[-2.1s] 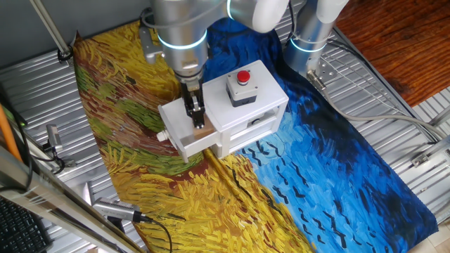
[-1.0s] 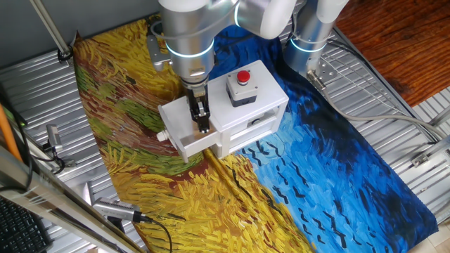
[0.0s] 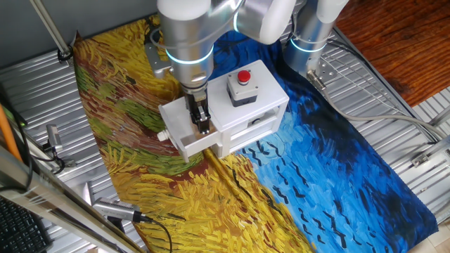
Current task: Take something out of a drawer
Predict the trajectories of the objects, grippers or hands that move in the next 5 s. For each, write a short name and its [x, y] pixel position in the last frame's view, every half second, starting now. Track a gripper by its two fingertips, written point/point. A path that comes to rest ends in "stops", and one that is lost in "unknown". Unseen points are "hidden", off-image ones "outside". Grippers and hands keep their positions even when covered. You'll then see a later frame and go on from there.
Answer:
wooden block: [202, 128] [202, 128] [202, 128] [201, 127] [201, 126] [200, 125] [200, 125] [194, 121] [191, 120] [187, 116] [185, 112]
gripper: [202, 132]/[195, 117] [203, 132]/[195, 117] [202, 130]/[193, 116] [201, 126]/[191, 112] [201, 126]/[191, 113] [201, 126]/[191, 113] [201, 126]/[191, 113] [194, 122]/[184, 109] [195, 119]/[182, 108] [191, 118]/[178, 107] [189, 111]/[174, 101]

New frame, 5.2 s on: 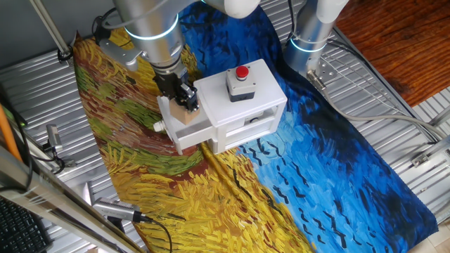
wooden block: [184, 110] [184, 110] [179, 108] [172, 103] [174, 105] [174, 106] [173, 105] [168, 88] [166, 82] [167, 83] [161, 72]
gripper: [189, 110]/[174, 101] [189, 110]/[174, 101] [184, 108]/[170, 98] [178, 103]/[162, 94] [179, 108]/[163, 99] [179, 108]/[164, 97] [177, 105]/[162, 95] [172, 85]/[156, 77] [172, 82]/[156, 75] [171, 83]/[156, 74] [163, 69]/[149, 61]

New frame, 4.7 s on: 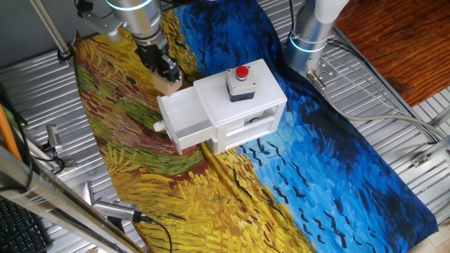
wooden block: [167, 82] [157, 65] [153, 57] [153, 58] [150, 63] [151, 70] [152, 71] [152, 74] [153, 79] [155, 82] [157, 83]
gripper: [170, 81]/[156, 72] [160, 62]/[146, 55] [159, 57]/[144, 52] [158, 58]/[144, 51] [154, 62]/[140, 56] [156, 72]/[143, 65] [157, 71]/[143, 65] [157, 74]/[144, 68] [157, 80]/[144, 75] [159, 83]/[146, 78] [161, 84]/[148, 79]

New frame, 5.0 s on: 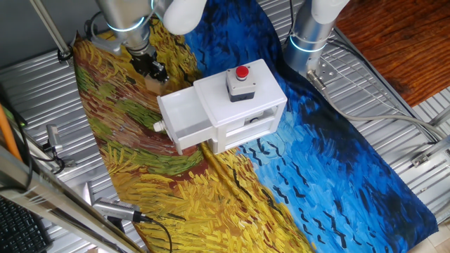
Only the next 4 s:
gripper: [161, 84]/[148, 79] [161, 85]/[148, 80] [161, 83]/[148, 78] [162, 72]/[142, 66] [162, 67]/[146, 59] [157, 64]/[153, 62] [153, 63]/[153, 63] [140, 73]/[140, 73] [136, 77]/[136, 77]

